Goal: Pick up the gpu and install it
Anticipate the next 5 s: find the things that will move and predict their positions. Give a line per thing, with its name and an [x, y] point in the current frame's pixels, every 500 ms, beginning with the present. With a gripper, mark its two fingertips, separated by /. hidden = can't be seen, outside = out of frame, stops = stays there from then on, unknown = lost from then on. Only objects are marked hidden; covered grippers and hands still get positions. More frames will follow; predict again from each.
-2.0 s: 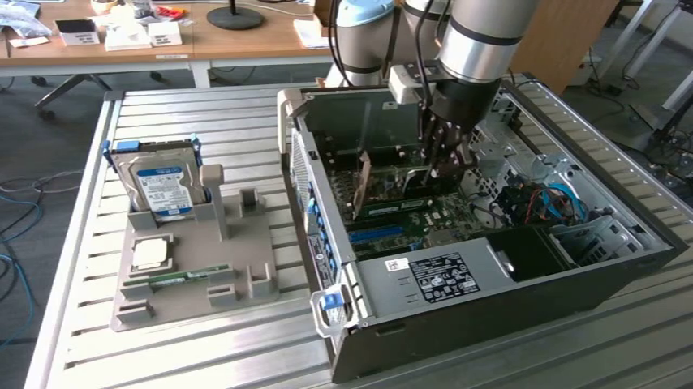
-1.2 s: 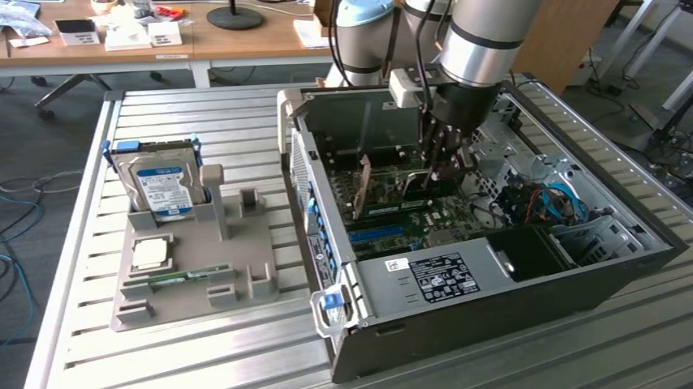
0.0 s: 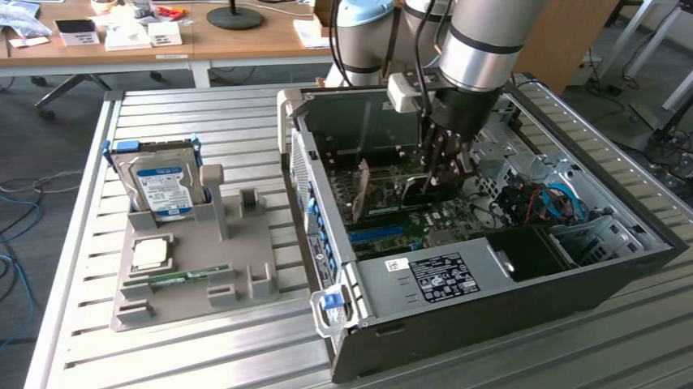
graphics card with metal bracket: [404, 194] [403, 196] [404, 197] [402, 198] [400, 199] [399, 199] [398, 200] [396, 200] [395, 201] stops
gripper: [425, 182]/[429, 191] [426, 185]/[430, 194] [426, 187]/[430, 195] [425, 187]/[429, 196] [424, 187]/[428, 196] [423, 187]/[427, 196] [421, 188]/[425, 197] [420, 190]/[424, 199] [418, 190]/[422, 199] [415, 191]/[419, 200] [413, 193]/[417, 202]

